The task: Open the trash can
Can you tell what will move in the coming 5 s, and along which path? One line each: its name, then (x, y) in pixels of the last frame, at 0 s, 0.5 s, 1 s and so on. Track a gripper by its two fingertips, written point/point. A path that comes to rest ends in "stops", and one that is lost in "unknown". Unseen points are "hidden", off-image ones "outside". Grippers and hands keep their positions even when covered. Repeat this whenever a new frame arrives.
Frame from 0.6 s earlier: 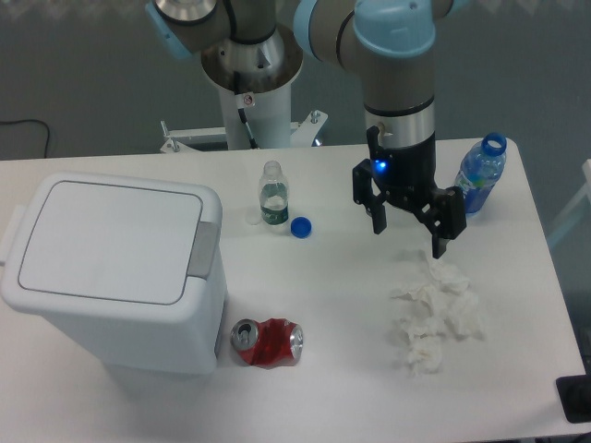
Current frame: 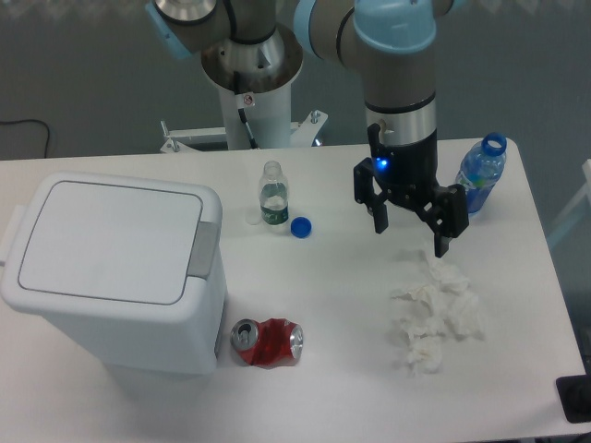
gripper: (442, 252)/(386, 230) (444, 251)/(385, 232) (449, 248)/(386, 233) (428, 256)/(359, 251) (401, 259)/(329, 257) (363, 269)/(291, 264) (335, 268)/(262, 264) (302, 270)/(230, 264) (286, 261)/(216, 254) stops

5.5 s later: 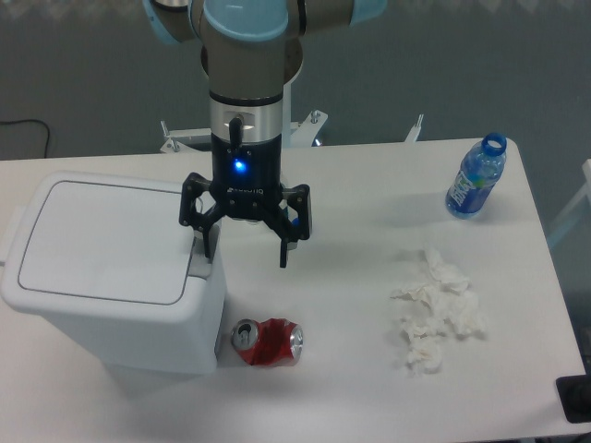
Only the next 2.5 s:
white lidded trash can: (118, 269) (118, 269) (118, 269) (116, 264) (113, 259) (112, 257)
gripper: (283, 263)/(214, 255) (282, 264)/(213, 256) (283, 265)/(214, 257) (283, 265)/(214, 257) (317, 257)/(244, 251) (354, 255)/(283, 247)

